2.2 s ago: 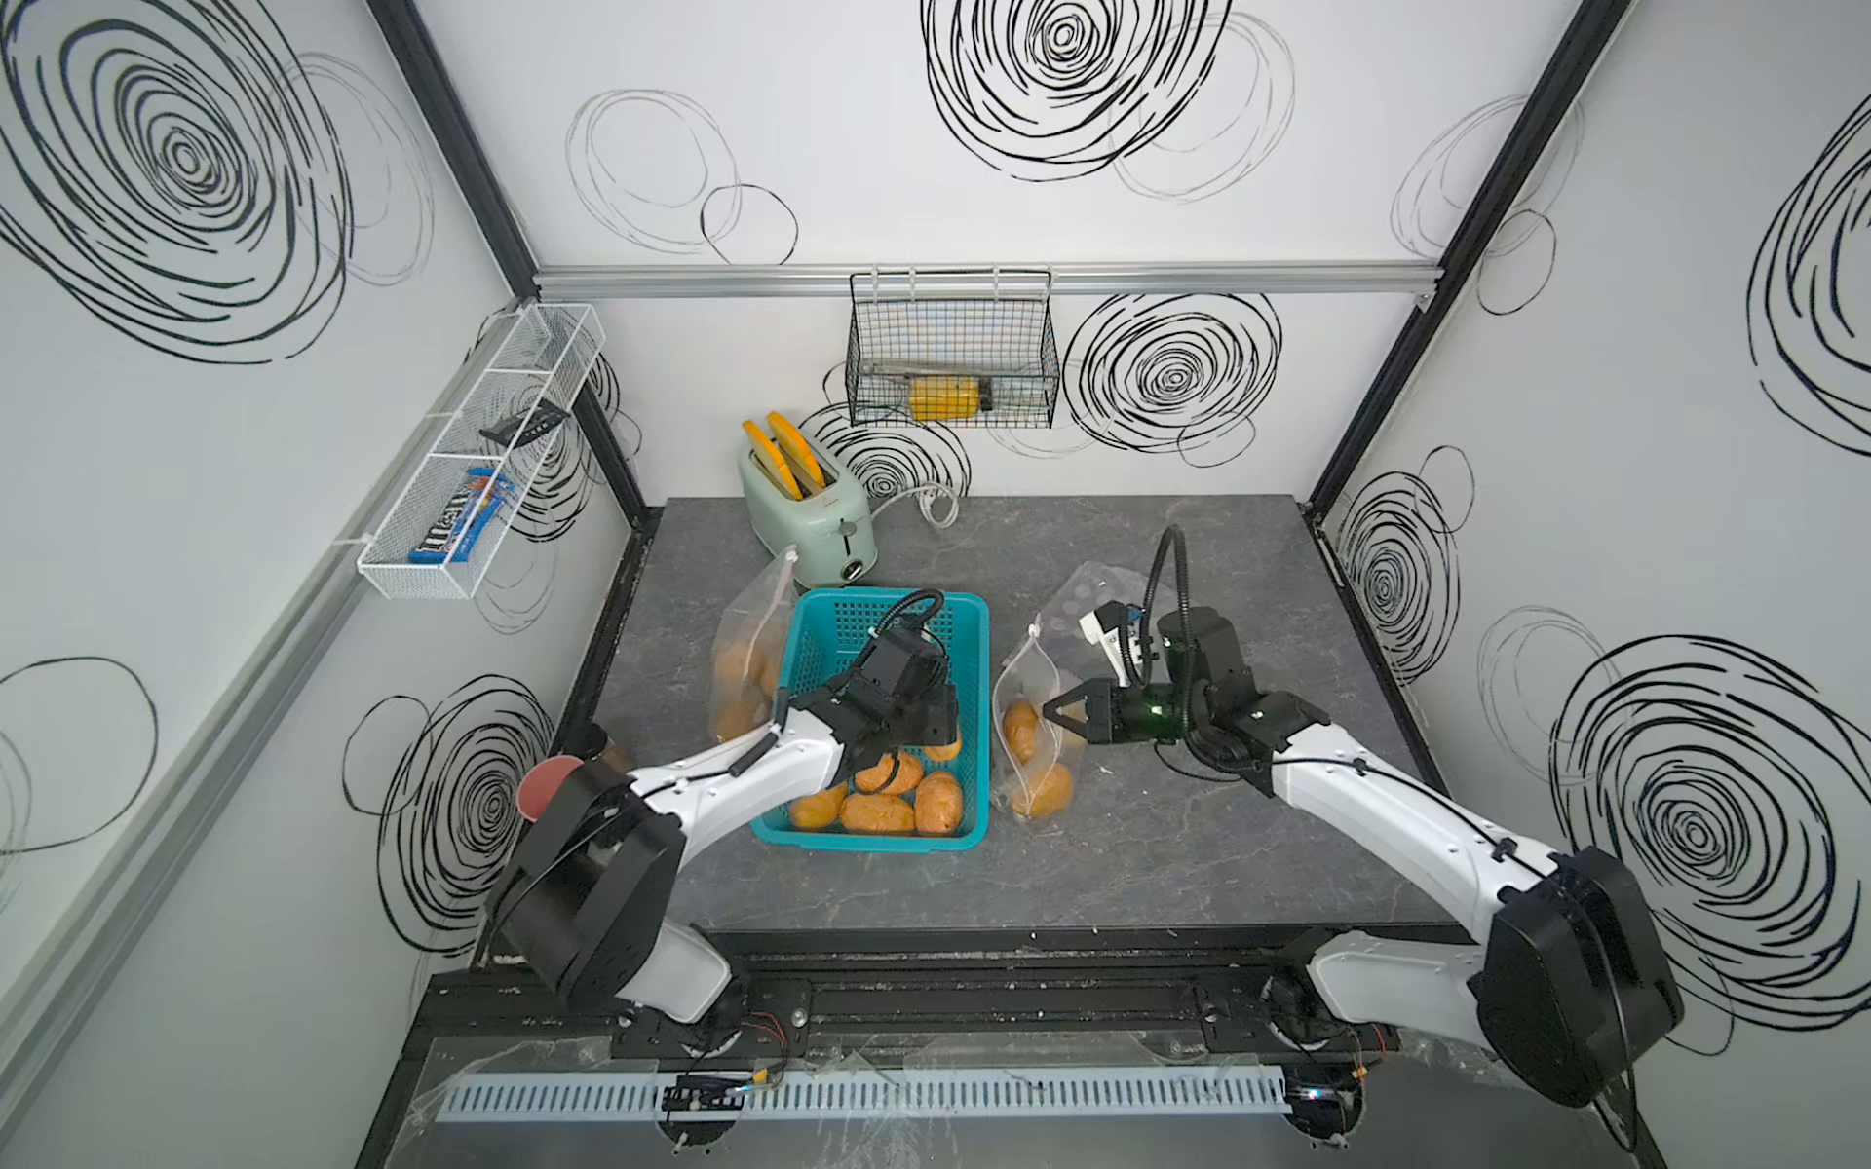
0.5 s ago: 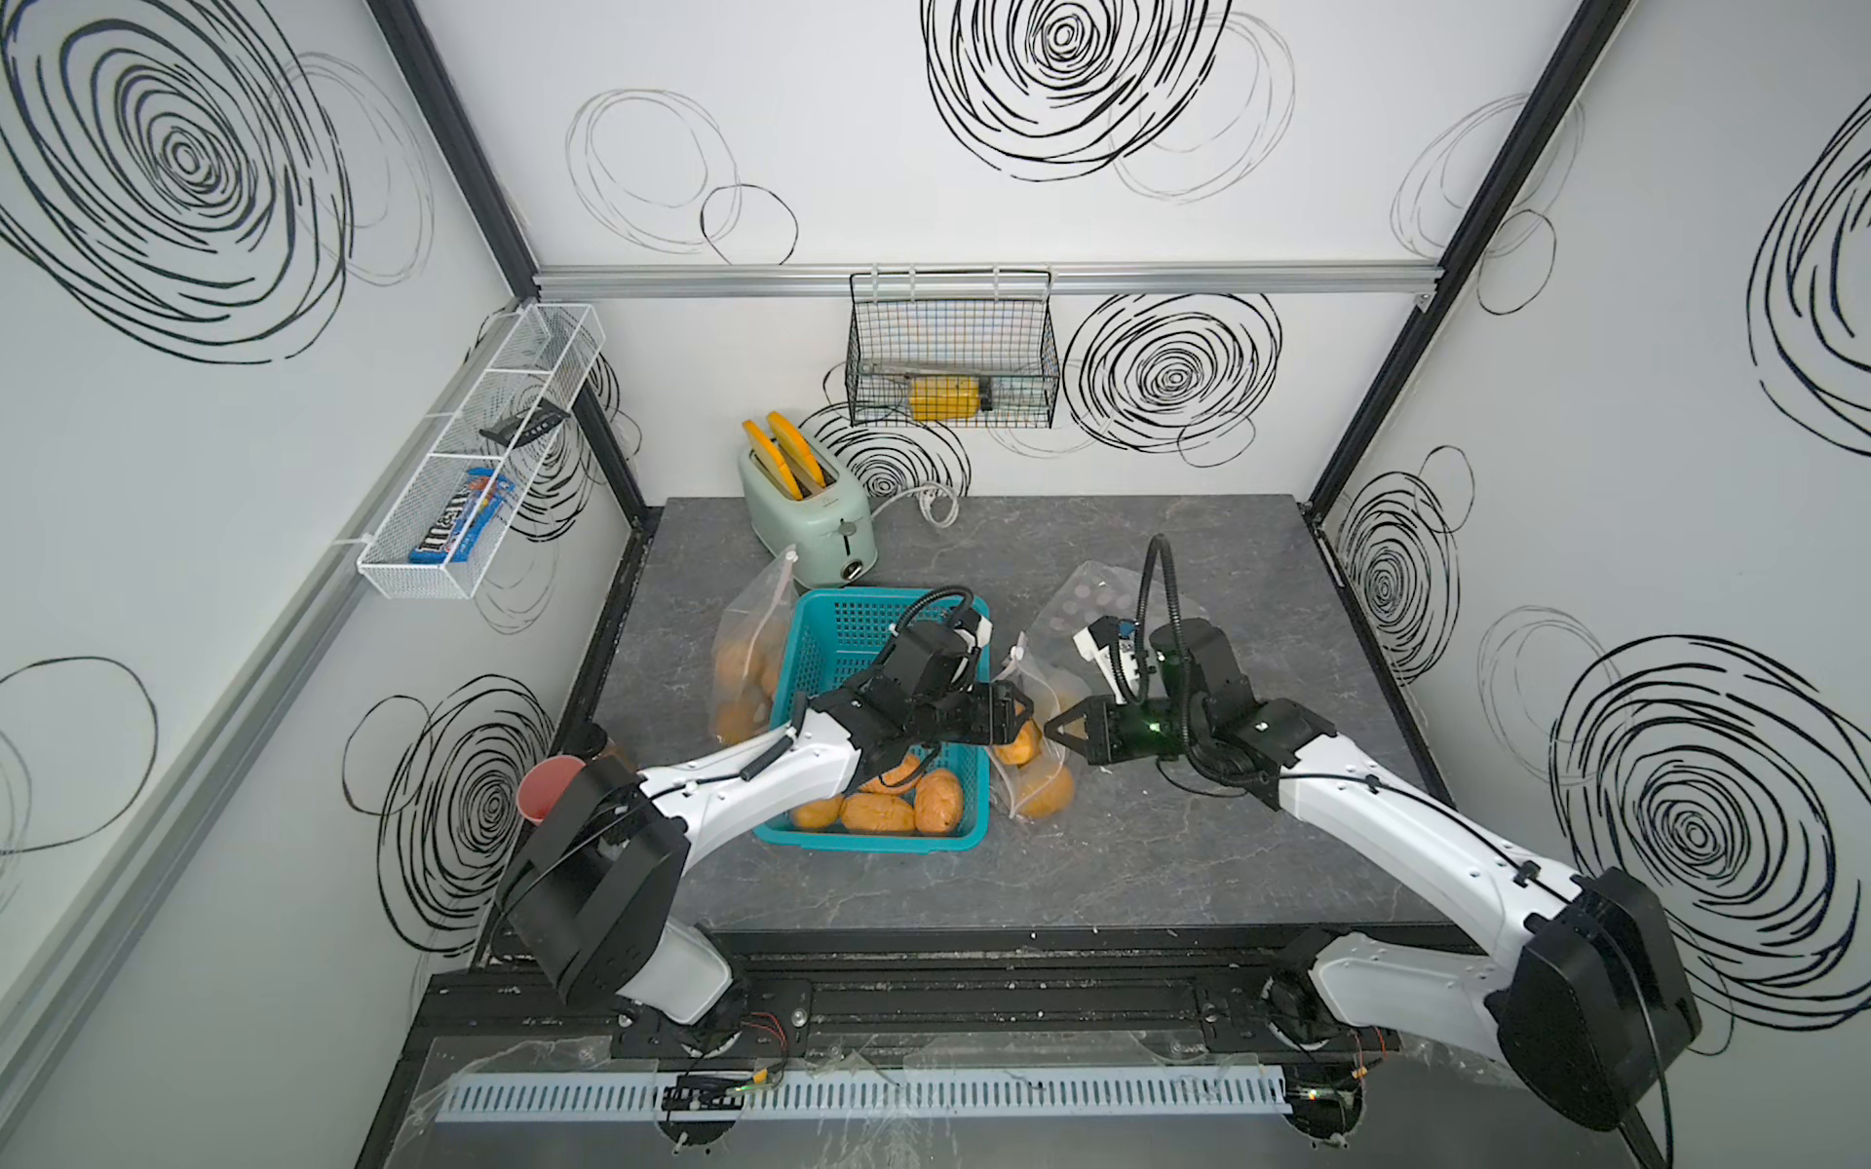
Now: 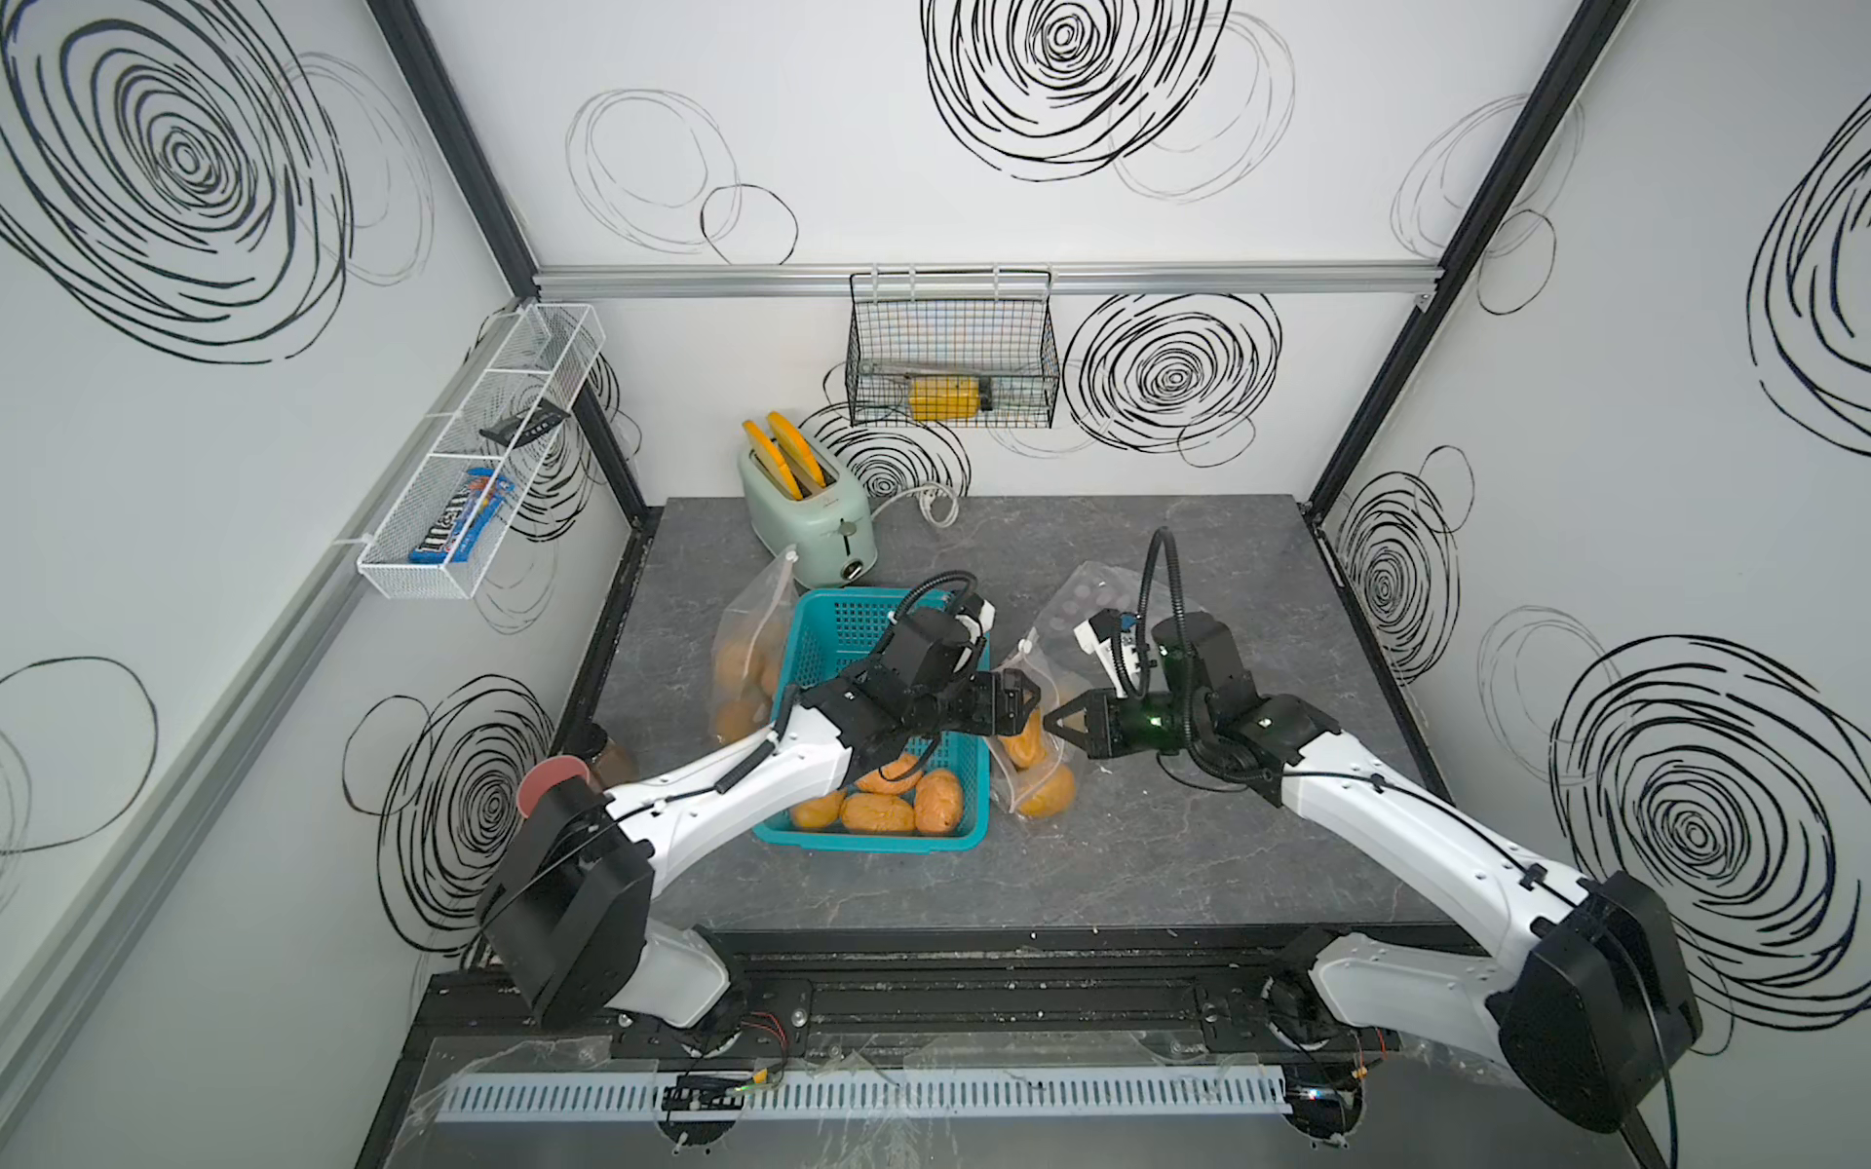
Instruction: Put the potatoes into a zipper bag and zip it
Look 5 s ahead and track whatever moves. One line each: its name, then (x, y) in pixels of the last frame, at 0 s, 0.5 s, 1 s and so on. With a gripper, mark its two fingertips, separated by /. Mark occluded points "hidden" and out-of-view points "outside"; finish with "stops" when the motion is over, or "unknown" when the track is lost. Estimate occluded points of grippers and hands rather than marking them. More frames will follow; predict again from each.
clear zipper bag with potatoes: (1035, 736) (1029, 742) (1027, 748) (1030, 758) (1055, 780) (1056, 818) (1057, 845) (1059, 862) (1065, 871) (1060, 862) (1011, 806)
potato: (1020, 736) (1017, 742) (1017, 745) (1022, 762) (1041, 790) (1043, 832) (1042, 855) (1044, 873) (1048, 881) (1047, 874) (1004, 816)
robot's left gripper: (982, 688)/(1037, 693) (910, 636)/(972, 641) (875, 656)/(937, 677) (875, 669)/(930, 717) (924, 673)/(955, 752) (965, 729)/(970, 808) (982, 756)/(982, 797) (984, 758)/(982, 810) (988, 790)/(986, 809) (987, 812)/(986, 815) (975, 598)/(977, 601)
robot's right gripper: (1045, 724)/(1045, 724) (1039, 717)/(1039, 717) (1028, 704)/(1029, 704) (1050, 711)/(1051, 711) (1074, 743)/(1075, 742) (1069, 787)/(1069, 787) (1066, 815)/(1066, 815) (1067, 828)/(1066, 827) (1070, 835)/(1070, 834) (1072, 822)/(1072, 821) (1057, 693)/(1092, 631)

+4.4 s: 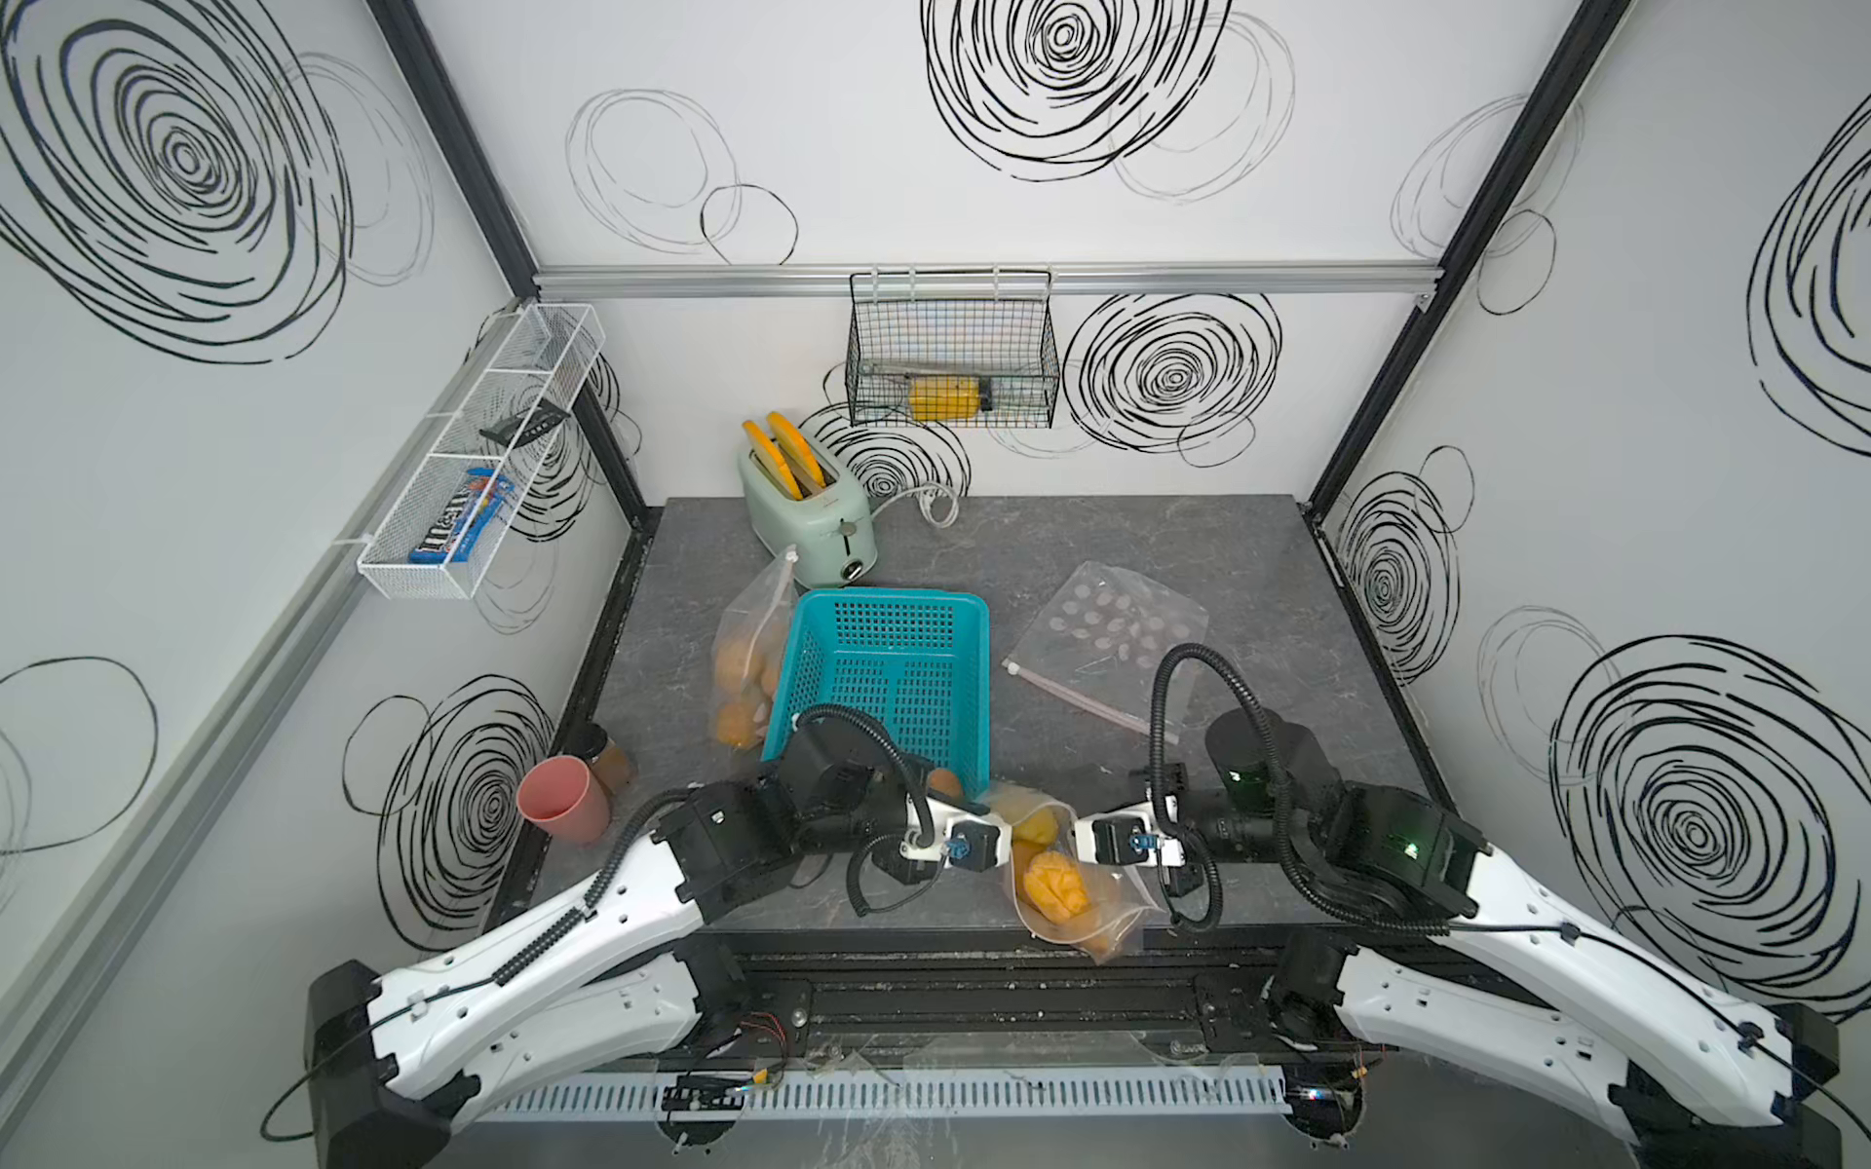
clear zipper bag with potatoes: (1070, 874) (1021, 817) (972, 761) (933, 722) stops
potato: (1055, 886) (1013, 828) (970, 770) (935, 731) stops
robot's left gripper: (987, 812)/(986, 815) (996, 642)/(997, 645) (887, 633)/(889, 634) (906, 746)/(908, 748) (913, 757)/(914, 759) (914, 762)/(915, 764) (911, 765)/(913, 767) (883, 730)/(913, 793) (904, 757)/(920, 815) (919, 780)/(922, 792) (919, 781)/(920, 784)
robot's right gripper: (1073, 830)/(1073, 829) (1055, 723)/(1080, 669) (1046, 676)/(1085, 608) (973, 782)/(974, 719) (936, 785)/(931, 743) (928, 763)/(925, 736) (919, 759)/(917, 749) (924, 765)/(923, 757) (927, 778)/(925, 770) (926, 789)/(924, 781) (926, 815)/(918, 770)

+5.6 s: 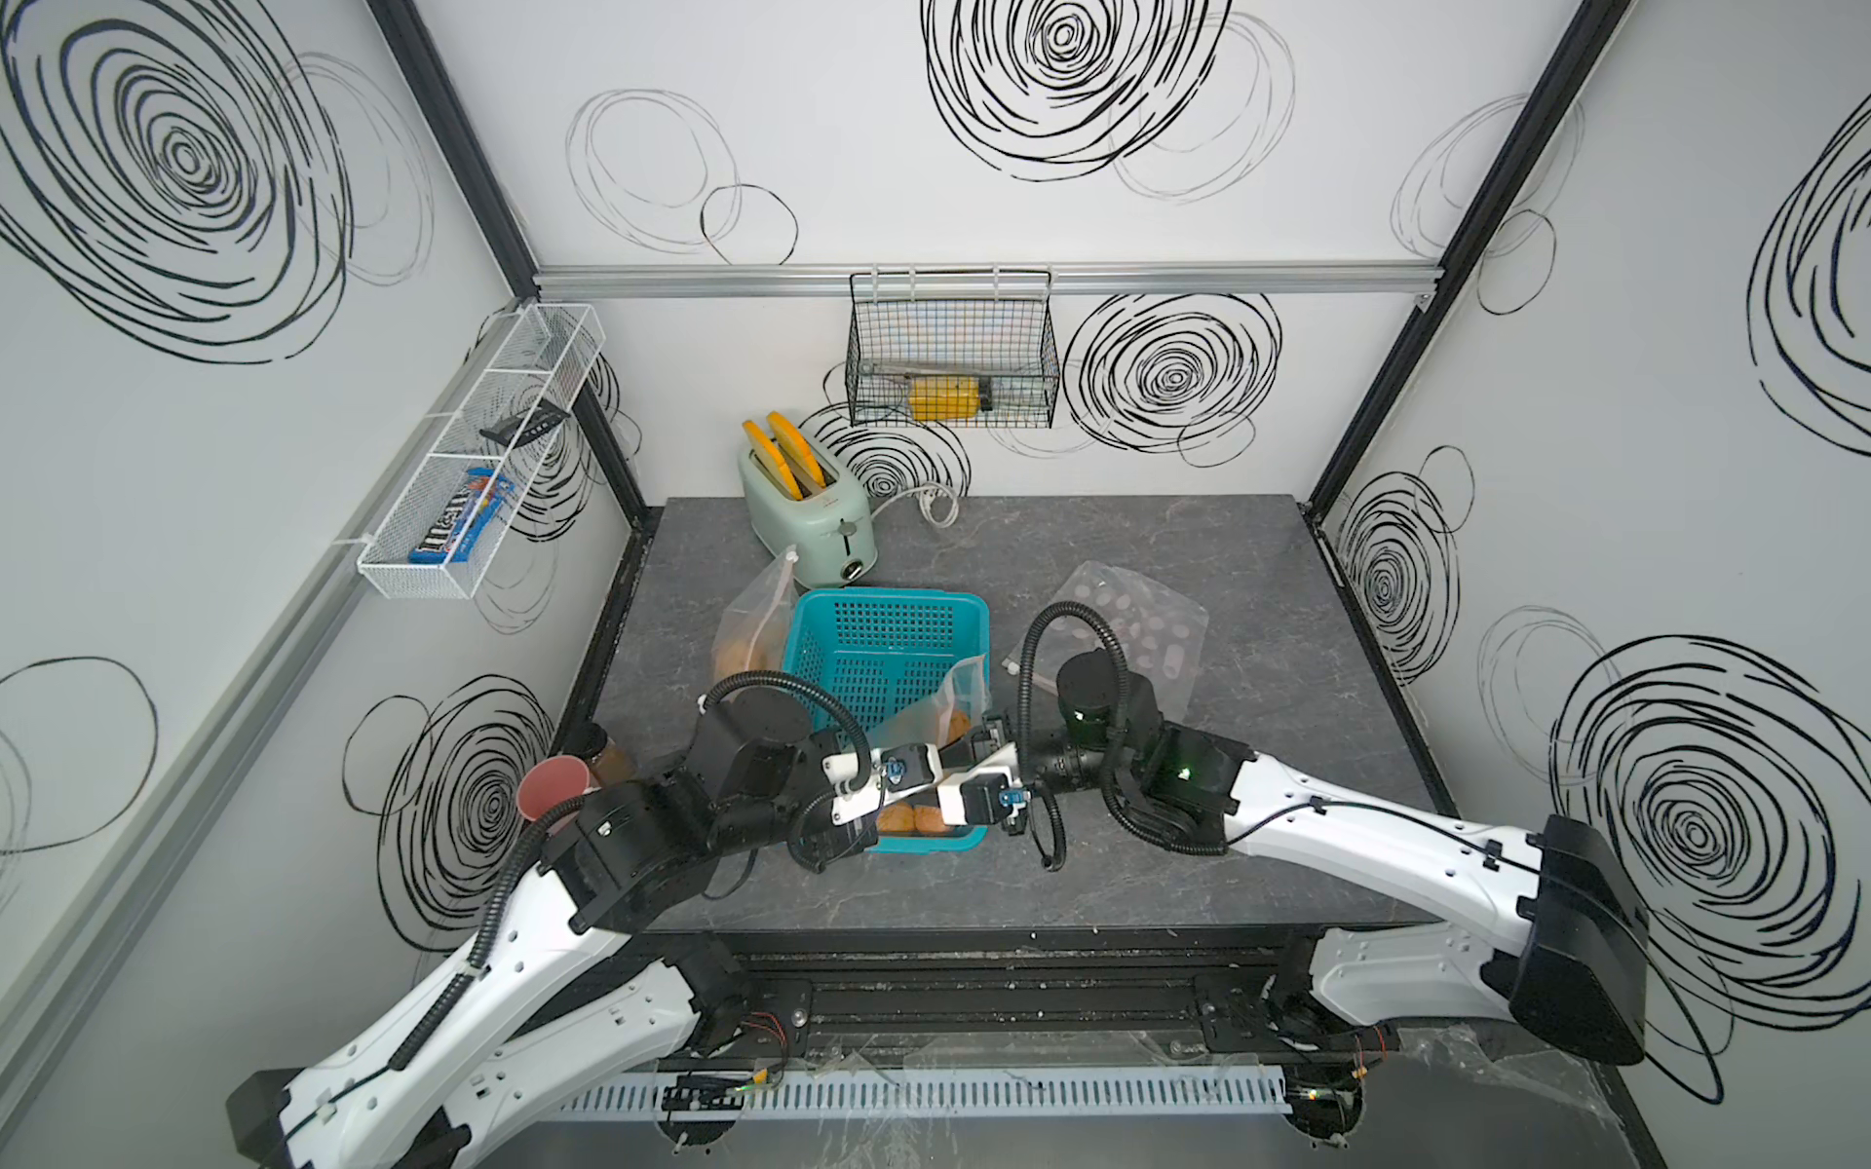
clear zipper bag with potatoes: (930, 734) (930, 734) (930, 734) (913, 743) (902, 756) (901, 769) (903, 774) (903, 772) (902, 763) (899, 755) (872, 677)
potato: (938, 739) (938, 739) (938, 739) (921, 759) (933, 770) (948, 781) (953, 788) (950, 787) (941, 781) (931, 772) (878, 696)
robot's left gripper: (907, 778)/(908, 781) (906, 778)/(906, 781) (906, 778)/(906, 781) (895, 735)/(896, 738) (877, 710)/(878, 713) (838, 680)/(839, 683) (825, 673)/(826, 676) (816, 672)/(817, 675) (803, 669)/(804, 671) (803, 668)/(805, 670) (817, 617)/(819, 620)
robot's right gripper: (908, 798)/(903, 771) (911, 788)/(907, 764) (911, 779)/(910, 769) (906, 745)/(906, 736) (910, 727)/(910, 718) (915, 718)/(915, 709) (965, 737)/(966, 727) (1010, 751)/(1011, 742) (1031, 750)/(1032, 742) (1037, 749)/(1039, 740) (1031, 758)/(1057, 678)

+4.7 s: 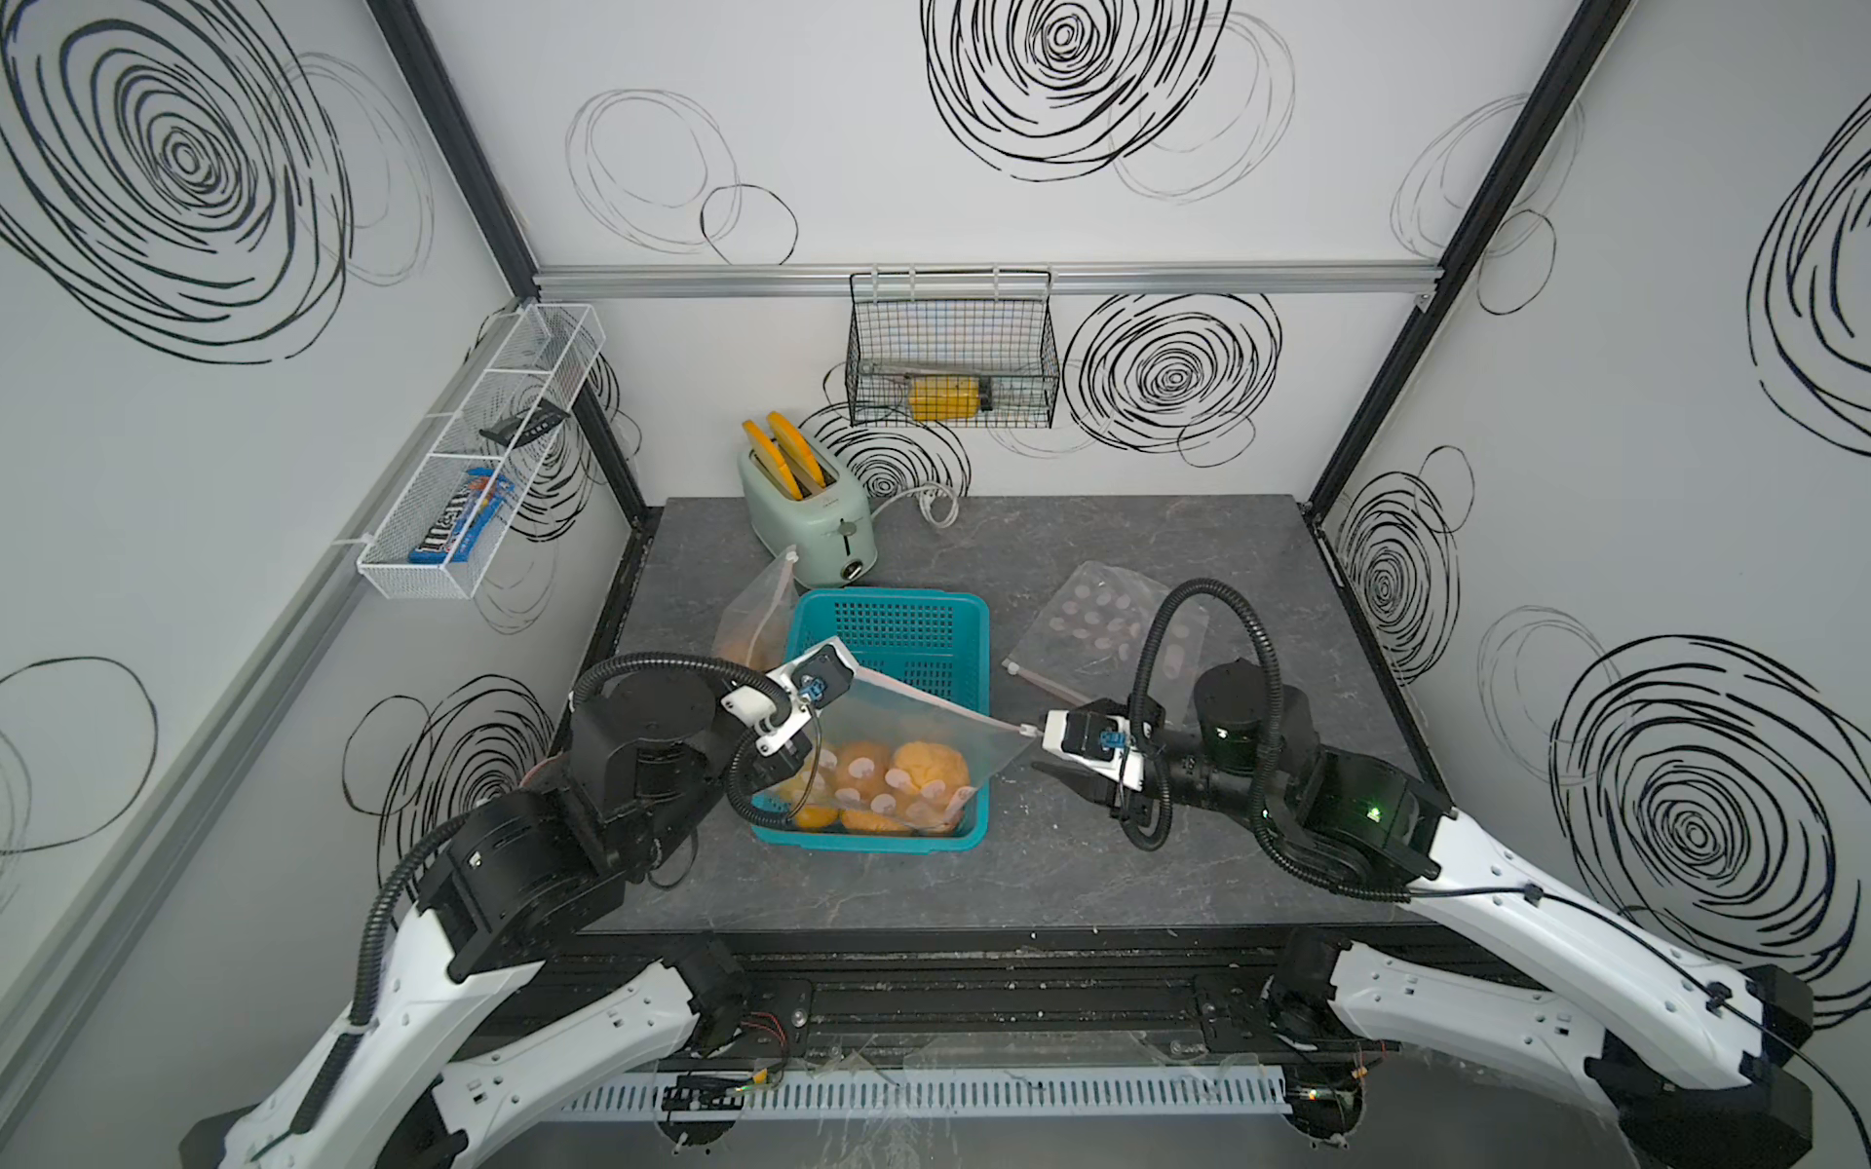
clear zipper bag with potatoes: (898, 751) (886, 605) (695, 484) (709, 540) (737, 582) (733, 587) (723, 595) (705, 605) (710, 613) (708, 624) (707, 631)
potato: (927, 769) (913, 624) (714, 494) (719, 533) (747, 561) (743, 564) (726, 584) (703, 603) stops
robot's left gripper: (801, 660)/(803, 662) (805, 513)/(808, 515) (614, 397)/(617, 397) (694, 520)/(697, 520) (719, 523)/(721, 523) (674, 514)/(676, 515) (690, 577)/(692, 578) (731, 650)/(733, 651) (749, 662)/(755, 667) (749, 635)/(819, 676) (772, 686)/(846, 709)
robot's right gripper: (1034, 762)/(1042, 720) (1038, 753)/(1067, 676) (1025, 803)/(1044, 731) (1016, 823)/(1030, 757) (1022, 839)/(1034, 769) (1025, 857)/(1035, 783) (1024, 871)/(1033, 795) (1027, 864)/(1040, 789) (1024, 857)/(1040, 783) (1017, 816)/(1044, 751) (1070, 708)/(1113, 680)

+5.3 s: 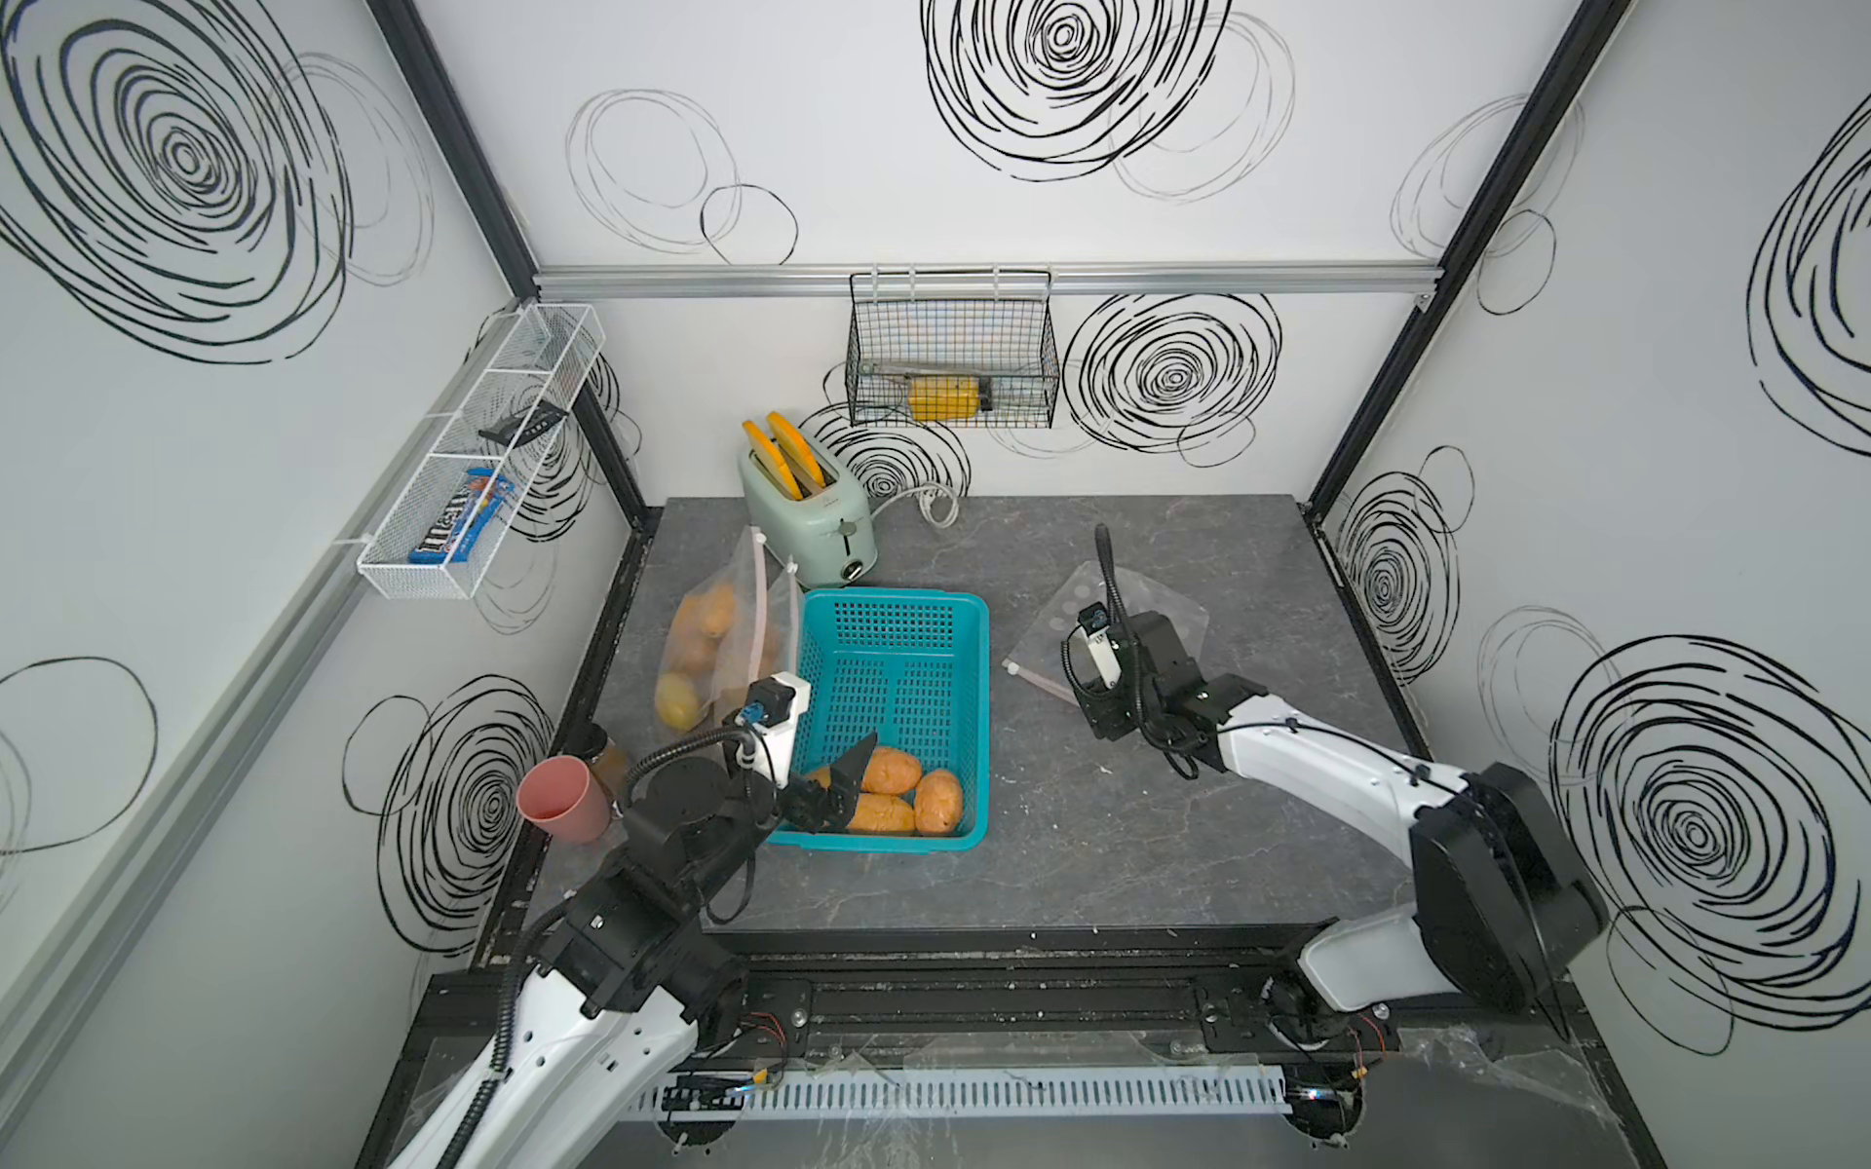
empty clear zipper bag: (1108, 646) (1108, 646) (1112, 642) (1125, 633) (1141, 622) (1143, 619) (1146, 616) (1149, 614) (1147, 616) (1106, 644) (1055, 678)
robot's left gripper: (800, 699)/(872, 733) (803, 701)/(875, 739) (809, 704)/(879, 745) (812, 706)/(881, 748) (813, 707)/(883, 749) (815, 708)/(884, 750) (818, 708)/(886, 751) (818, 707)/(886, 750) (819, 707)/(887, 751) (822, 713)/(890, 755) (888, 721)/(949, 754)
robot's right gripper: (1087, 695)/(1131, 671) (1094, 714)/(1130, 690) (1084, 697)/(1103, 682) (1088, 673)/(1089, 671) (1087, 654)/(1096, 648) (1076, 657)/(1103, 638) (1092, 650)/(1113, 634) (1109, 649)/(1125, 634) (1113, 648)/(1114, 647) (1071, 629)/(1072, 628) (1021, 693)/(1022, 693)

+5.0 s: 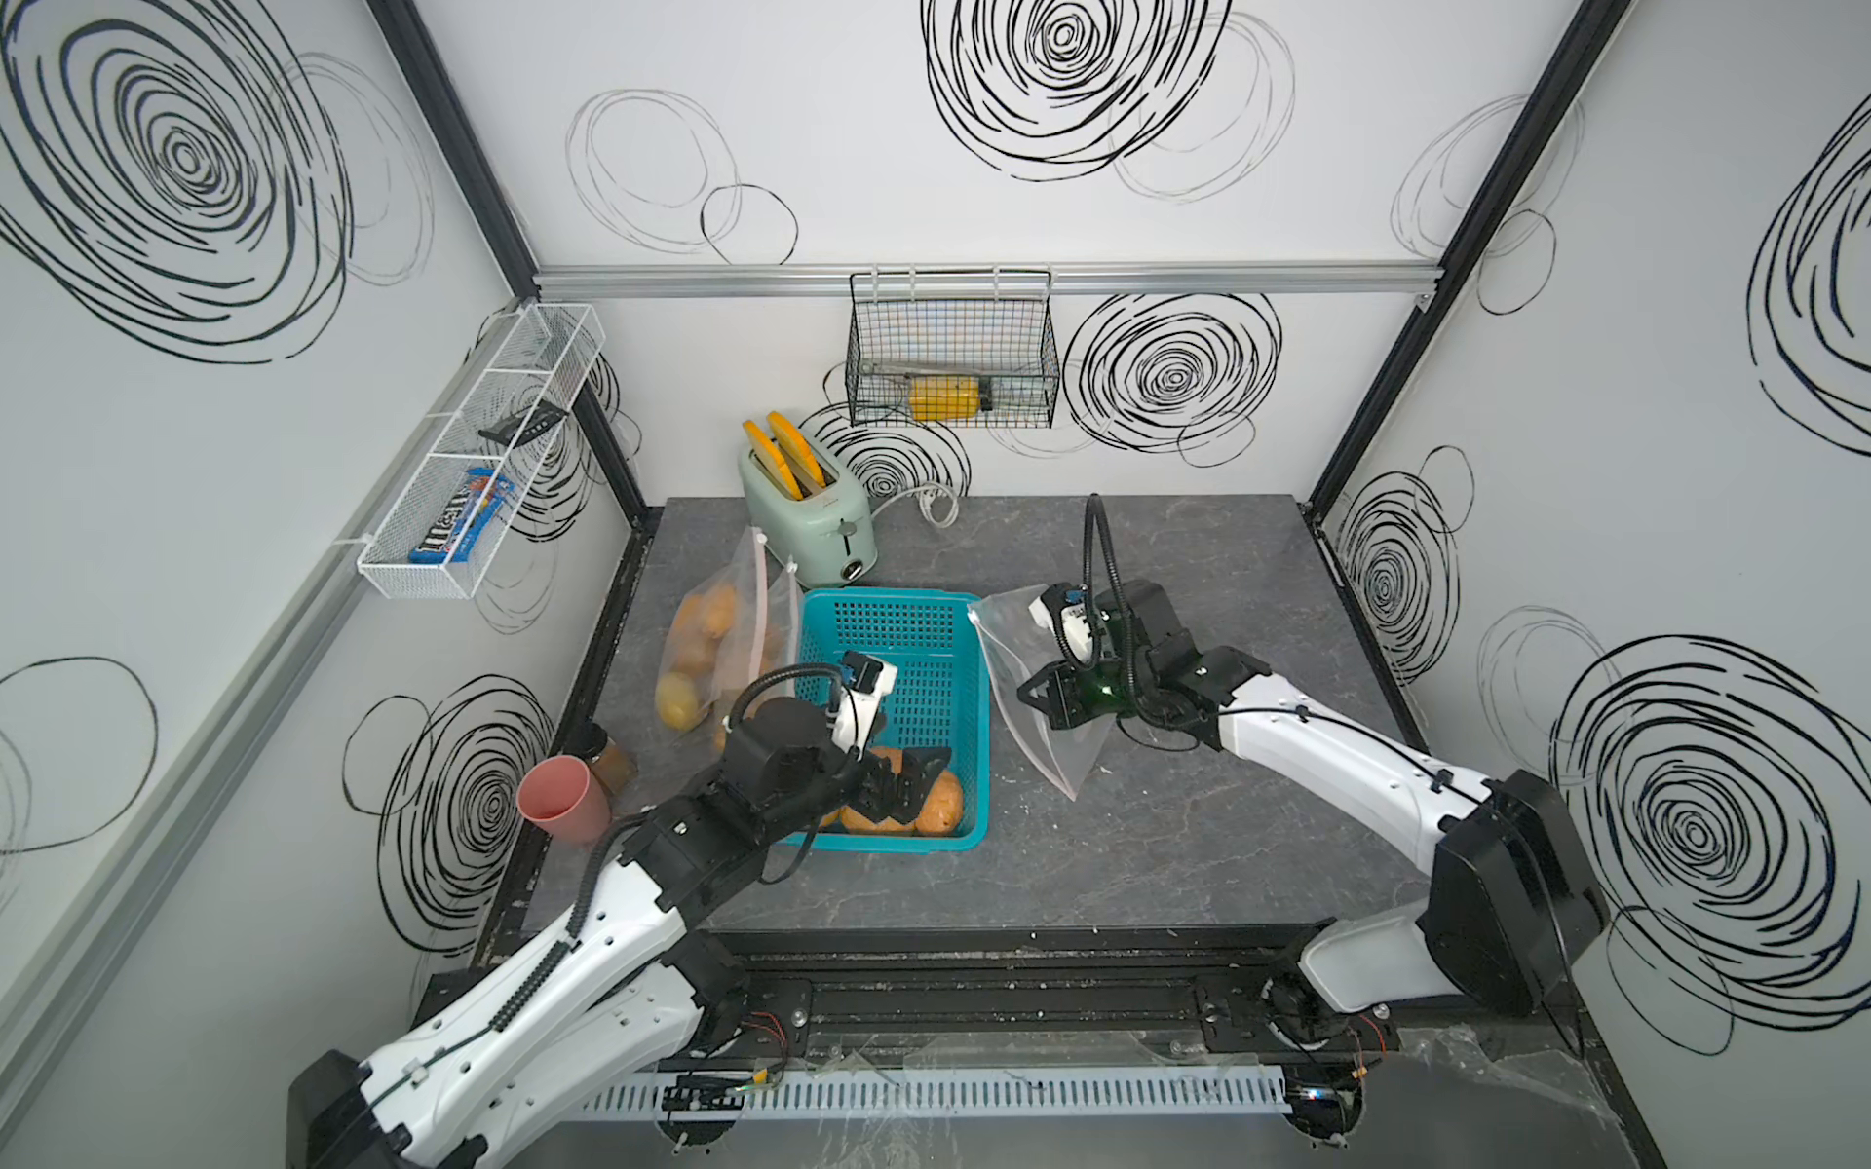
empty clear zipper bag: (1055, 678) (1041, 690) stops
robot's left gripper: (888, 721)/(949, 754) (953, 707)/(1015, 728) (977, 696)/(979, 696) (977, 706)/(978, 706) (921, 702)/(975, 712) (855, 720)/(928, 727) (849, 768)/(919, 777) (849, 760)/(918, 773) (852, 732)/(918, 727) (848, 696)/(917, 710) (852, 707)/(920, 721)
robot's right gripper: (1021, 693)/(1022, 693) (1008, 699)/(1008, 699) (1010, 711)/(1012, 710) (1006, 731)/(1017, 723) (1010, 713)/(1010, 713) (1025, 702)/(1026, 701) (1026, 707)/(1026, 707) stops

